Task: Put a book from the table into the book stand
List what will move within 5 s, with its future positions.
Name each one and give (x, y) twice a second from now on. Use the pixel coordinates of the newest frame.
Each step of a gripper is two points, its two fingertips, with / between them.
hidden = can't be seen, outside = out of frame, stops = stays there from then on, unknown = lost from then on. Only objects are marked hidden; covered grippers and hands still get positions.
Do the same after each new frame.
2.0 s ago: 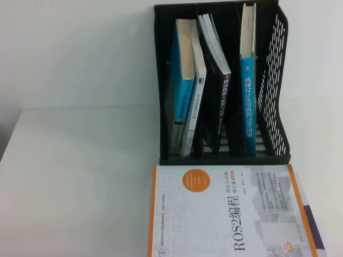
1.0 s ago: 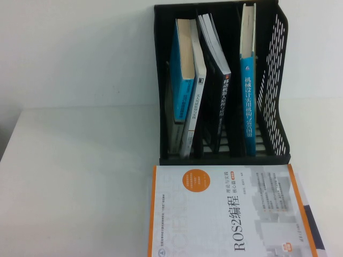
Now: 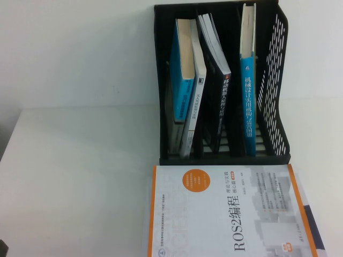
robot's left gripper: (10, 248)/(10, 248) outside outside outside outside (43, 172)/(43, 172) (55, 172)/(55, 172) (77, 164)/(77, 164) (83, 161)/(83, 161) (80, 174)/(80, 174) (89, 189)/(89, 189)
robot's right gripper: outside outside outside outside outside outside outside outside outside (316, 205)/(316, 205) (316, 208)/(316, 208)

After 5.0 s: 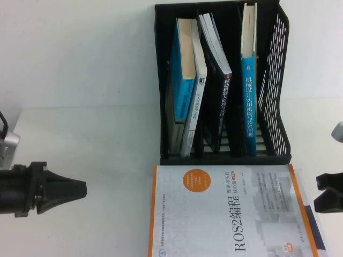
white and orange ROS2 book: (229, 218) (225, 218) (210, 219) (206, 217) (205, 220) (202, 220) (199, 220) stops
robot's left gripper: (89, 189)/(89, 189) (96, 199)/(96, 199) (94, 201)/(94, 201) stops
robot's right gripper: (316, 208)/(316, 208) (305, 213)/(305, 213) (284, 216)/(284, 216) (279, 191)/(279, 191) (285, 205)/(285, 205) (269, 201)/(269, 201) (285, 187)/(285, 187) (252, 125)/(252, 125) (230, 114)/(230, 114) (252, 101)/(252, 101) (266, 87)/(266, 87)

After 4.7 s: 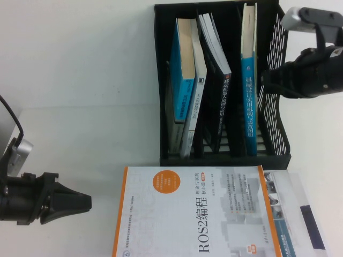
olive hardcover book with blue spine: (249, 80) (249, 80) (250, 80) (255, 80) (266, 81) (275, 82) stops
robot's left gripper: (94, 204)/(94, 204) (94, 202)/(94, 202) (94, 202)/(94, 202) (95, 203)/(95, 203) (96, 200)/(96, 200) (96, 200)/(96, 200) (96, 200)/(96, 200) (97, 200)/(97, 200) (97, 200)/(97, 200) (97, 200)/(97, 200) (93, 204)/(100, 195)
robot's right gripper: (269, 89)/(269, 89) (257, 67)/(257, 67) (258, 20)/(258, 20) (228, 46)/(228, 46) (270, 43)/(270, 43) (291, 40)/(291, 40) (246, 60)/(246, 60) (218, 66)/(218, 66) (262, 64)/(262, 64) (287, 8)/(288, 8) outside

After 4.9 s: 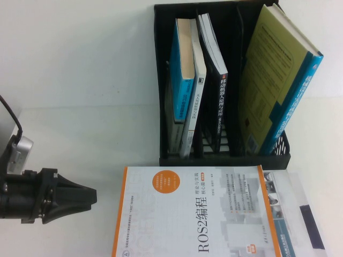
white and orange ROS2 book: (196, 220) (196, 220) (196, 220) (197, 220) (198, 220) (198, 209) (196, 156) (194, 103) (223, 73) (219, 63) (234, 55)
robot's left gripper: (95, 202)/(99, 197) (91, 206)/(101, 195) (115, 225)/(125, 213) (122, 217)/(131, 205) (141, 214)/(151, 204) (142, 215)/(144, 213) (134, 178)/(137, 177) (163, 77)/(166, 76) (214, 38)/(220, 39) (197, 14)/(203, 14) (219, 2)/(227, 1)
robot's right gripper: outside (309, 176)/(309, 176) (279, 187)/(279, 187) (267, 198)/(267, 198) (266, 198)/(266, 198) (265, 200)/(265, 200) (262, 198)/(263, 198) (250, 159)/(250, 159) (254, 99)/(254, 99) (276, 82)/(276, 82) outside

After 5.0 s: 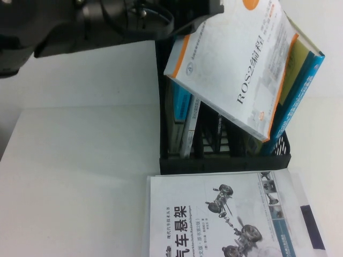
white and orange ROS2 book: (234, 55) (194, 75) (191, 68) (199, 58) (206, 48) (213, 48) (214, 72) (225, 83) (231, 87) (228, 87) (228, 87)
black paperback book: (214, 84) hidden hidden hidden (205, 86) (205, 86) (204, 86) (207, 84) (210, 84) stops
robot's left gripper: (219, 2)/(227, 1) (181, 22)/(189, 22) (156, 13)/(163, 12) outside outside outside (212, 34)/(218, 34) outside/(225, 4) outside (76, 108)/(76, 108) (68, 195)/(68, 195)
robot's right gripper: outside outside outside (281, 94)/(281, 94) (274, 98)/(274, 98) (274, 98)/(274, 98) (273, 101)/(273, 101) (273, 105)/(273, 105) outside outside outside

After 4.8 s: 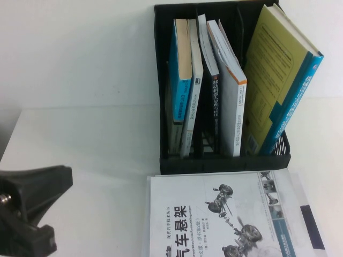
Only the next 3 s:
robot's left gripper: (74, 174)/(75, 174) (59, 218)/(59, 218) outside outside outside stops

